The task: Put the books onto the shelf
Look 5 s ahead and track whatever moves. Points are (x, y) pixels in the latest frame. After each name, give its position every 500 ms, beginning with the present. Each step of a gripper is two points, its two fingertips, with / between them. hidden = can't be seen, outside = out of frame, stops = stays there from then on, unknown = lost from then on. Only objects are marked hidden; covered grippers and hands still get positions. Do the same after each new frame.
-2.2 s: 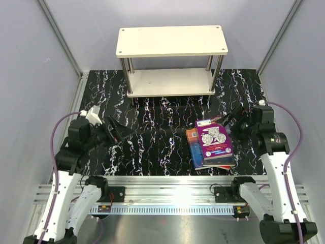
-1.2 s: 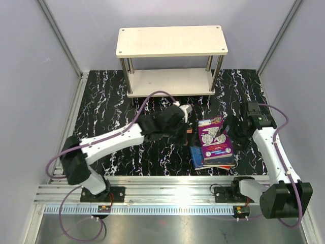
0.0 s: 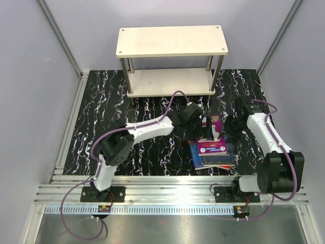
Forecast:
purple book: (211, 136) (210, 131) (210, 130) (195, 116) (171, 90) (158, 80) (151, 85) (151, 88) (152, 88) stops
robot's left gripper: (197, 141)/(213, 139) (201, 133)/(205, 132) (206, 133)/(208, 132) (192, 121)/(195, 120) (170, 96)/(172, 93) (161, 85)/(161, 82) (151, 93)/(149, 82) (154, 96)/(153, 81) (152, 108)/(154, 93) (155, 97)/(155, 97) (155, 97)/(155, 97)
robot's right gripper: (219, 138)/(225, 142) (217, 139)/(221, 142) (215, 141)/(218, 142) (207, 121)/(218, 130) (207, 123)/(218, 132) (208, 119)/(221, 127) (208, 120)/(221, 127) (208, 122)/(221, 129) stops

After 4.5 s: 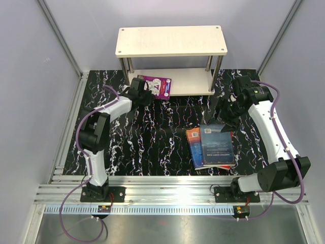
dark navy book: (217, 145) (217, 145) (217, 145) (217, 145) (217, 145) (217, 145) (217, 145) (216, 145) (211, 144) (209, 144) (207, 143)
robot's left gripper: (154, 97)/(154, 97) (156, 97)/(156, 97) (157, 94)/(157, 94) (154, 94)/(154, 93) (150, 96)/(160, 82) (175, 122)/(191, 119) (191, 139)/(207, 138) (194, 143)/(209, 142) (194, 145)/(210, 143) (193, 144)/(208, 141) (194, 143)/(208, 140)
robot's right gripper: (208, 124)/(221, 131) (208, 124)/(221, 131) (210, 125)/(223, 131) (210, 125)/(223, 131) (211, 124)/(225, 130) (220, 136)/(236, 143) (225, 145)/(239, 155) (225, 143)/(237, 152) (220, 143)/(227, 150) (218, 145)/(224, 150) (216, 145)/(221, 149)

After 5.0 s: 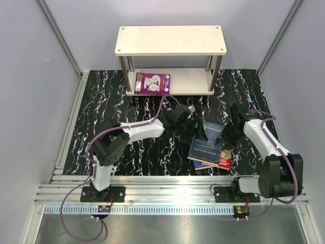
dark navy book: (207, 143) (206, 142) (206, 141) (194, 118) (171, 88) (159, 81) (149, 79) (152, 82) stops
robot's left gripper: (194, 143)/(207, 140) (194, 143)/(206, 139) (201, 140)/(202, 139) (193, 125)/(195, 124) (169, 88)/(171, 87) (153, 80)/(154, 78) (149, 82)/(150, 80) (151, 91)/(153, 78) (152, 100)/(156, 85) (151, 103)/(151, 103) (152, 98)/(152, 98)
robot's right gripper: (216, 145)/(221, 149) (215, 146)/(221, 150) (215, 146)/(220, 149) (206, 105)/(219, 118) (207, 104)/(220, 117) (199, 104)/(213, 116) (198, 105)/(212, 116) (198, 107)/(213, 118) (198, 108)/(213, 119) stops

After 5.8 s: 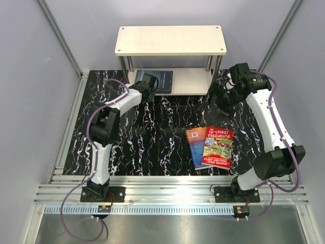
red Treehouse book: (218, 147) (218, 147) (217, 147) (216, 146) (216, 146) (214, 143) (214, 137) (209, 131) (204, 134) (206, 122) (187, 107)
robot's left gripper: (152, 94)/(152, 94) (154, 103)/(155, 101) (187, 118)/(201, 111) (198, 138)/(213, 136) (198, 145)/(214, 143) (201, 144)/(216, 140) (202, 144)/(216, 139) (203, 144)/(215, 136) (198, 146)/(208, 141) (201, 129)/(203, 128) (175, 93)/(176, 92)
robot's right gripper: (199, 109)/(214, 120) (200, 109)/(216, 120) (218, 130)/(234, 142) (223, 146)/(237, 159) (221, 141)/(232, 155) (223, 142)/(227, 148) (228, 140)/(228, 140) (219, 125)/(221, 129) (215, 129)/(216, 132) (218, 127)/(219, 129) (219, 124)/(220, 126)

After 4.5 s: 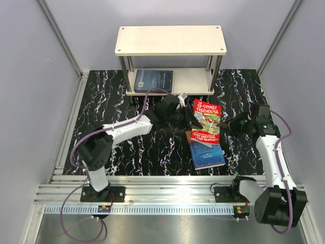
red Treehouse book: (206, 121) (186, 106) (165, 90) (152, 80) (151, 77) (151, 80) stops
robot's left gripper: (200, 127)/(202, 126) (174, 92)/(176, 90) (161, 81)/(162, 79) (156, 86)/(156, 83) (156, 83)/(157, 70) (157, 88)/(156, 74) (162, 87)/(163, 71) (147, 101)/(150, 85) (165, 122)/(178, 112) (188, 146)/(203, 142) (189, 157)/(204, 152)
robot's right gripper: (218, 125)/(219, 128) (219, 124)/(220, 127) (219, 129)/(221, 131) (217, 131)/(218, 133) (216, 132)/(217, 133) (216, 131)/(217, 132) (216, 130)/(217, 131) (216, 130)/(218, 131) (217, 136)/(226, 143) (211, 138)/(222, 148) (210, 140)/(217, 147)

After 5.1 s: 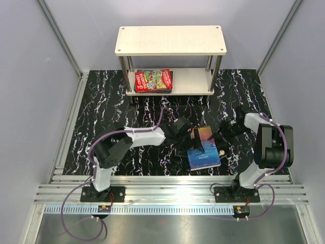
blue and orange book: (202, 148) (200, 148) (197, 148) (197, 148) (196, 148) (197, 147) (196, 145) (194, 144) (188, 142) (192, 142) (196, 142)
robot's left gripper: (188, 156)/(203, 151) (190, 143)/(204, 138) (178, 150)/(193, 147) (183, 150)/(198, 146) (184, 149)/(197, 145) (186, 147)/(197, 143) (198, 143)/(206, 139) (191, 142)/(200, 141) (186, 137)/(196, 136) (193, 132)/(198, 131) (197, 134)/(204, 135)
robot's right gripper: (209, 140)/(216, 148) (207, 142)/(213, 148) (206, 142)/(212, 148) (206, 142)/(211, 149) (205, 142)/(210, 149) (205, 142)/(210, 149) (205, 142)/(210, 148) (203, 142)/(208, 148) stops

